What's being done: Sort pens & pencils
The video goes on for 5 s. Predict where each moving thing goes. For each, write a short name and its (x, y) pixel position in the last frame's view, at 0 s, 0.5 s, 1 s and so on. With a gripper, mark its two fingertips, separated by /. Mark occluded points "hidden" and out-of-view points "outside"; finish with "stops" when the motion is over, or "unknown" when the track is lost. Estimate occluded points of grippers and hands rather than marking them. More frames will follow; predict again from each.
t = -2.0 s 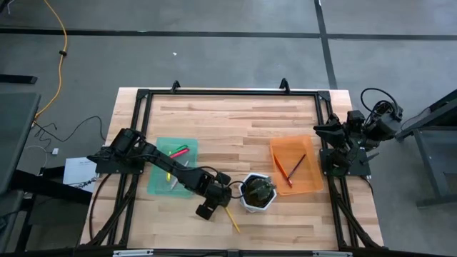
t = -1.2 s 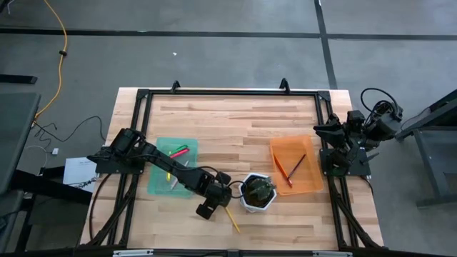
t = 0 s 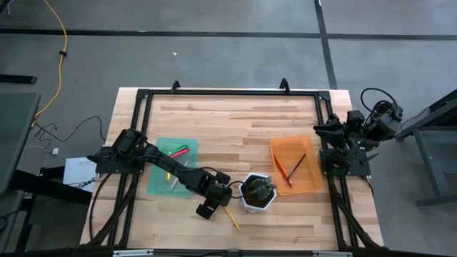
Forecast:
yellow pencil: (230, 215) (233, 209) (230, 206) (230, 197) (228, 192) stops
robot's left gripper: (221, 199)/(218, 203) (220, 201)/(220, 202) (214, 198)/(213, 198) (214, 183)/(214, 183) (215, 171)/(214, 172) (212, 182)/(212, 183) (207, 183)/(206, 184) (207, 183)/(204, 191) (217, 185)/(214, 192) (221, 181)/(217, 186) (221, 180)/(218, 184)

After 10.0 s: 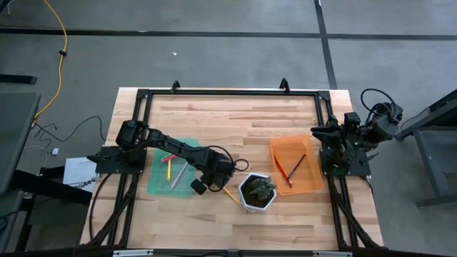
yellow pencil: (228, 192) (228, 192) (228, 192) (228, 192) (228, 182) (229, 170) (230, 163) stops
robot's left gripper: (215, 178)/(212, 182) (215, 179)/(212, 182) (214, 180)/(214, 180) (213, 180)/(213, 180) (217, 174)/(216, 174) (215, 157)/(215, 157) (221, 143)/(221, 143) (221, 146)/(220, 148) (224, 154)/(221, 159) (222, 160)/(221, 163) (223, 159)/(222, 162)

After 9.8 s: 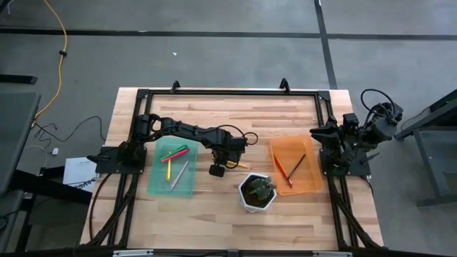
yellow pencil: (231, 163) (231, 163) (235, 156) (240, 148) (246, 139) (255, 124) (259, 114) (257, 106) (246, 99) (240, 94) (241, 94)
robot's left gripper: (223, 161)/(223, 162) (223, 162)/(223, 162) (225, 160)/(225, 161) (229, 152)/(229, 152) (238, 137)/(238, 138) (245, 121)/(245, 121) (253, 110)/(253, 111) (252, 106)/(252, 107) (241, 99)/(241, 100) (236, 95)/(235, 96) (238, 94)/(238, 95)
robot's right gripper: (310, 135)/(309, 132) (310, 135)/(309, 132) (310, 135)/(309, 132) (310, 135)/(309, 132) (310, 135)/(309, 132) (310, 133)/(309, 129) (311, 127)/(310, 124) (306, 124)/(307, 120) (291, 120)/(292, 115) (267, 109)/(268, 103) (253, 100)/(254, 93)

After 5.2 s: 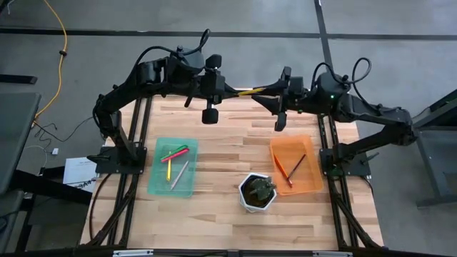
yellow pencil: (241, 94) (241, 94) (242, 95) (242, 96) (244, 96) (246, 96) (243, 97) (250, 99) (276, 104) (302, 121) (305, 143)
robot's left gripper: (238, 95)/(238, 96) (238, 96)/(238, 97) (238, 96)/(238, 97) (238, 97)/(237, 98) (234, 99)/(233, 103) (228, 94)/(227, 105) (220, 87)/(220, 98) (213, 84)/(213, 95) (203, 78)/(204, 90) (193, 74)/(195, 86) (179, 73)/(182, 84)
robot's right gripper: (252, 97)/(253, 90) (253, 94)/(254, 88) (253, 94)/(253, 90) (253, 93)/(253, 92) (255, 90)/(255, 90) (253, 93)/(253, 93) (253, 99)/(253, 99) (259, 96)/(259, 96) (289, 99)/(289, 99) (312, 116)/(312, 116) (307, 135)/(307, 135)

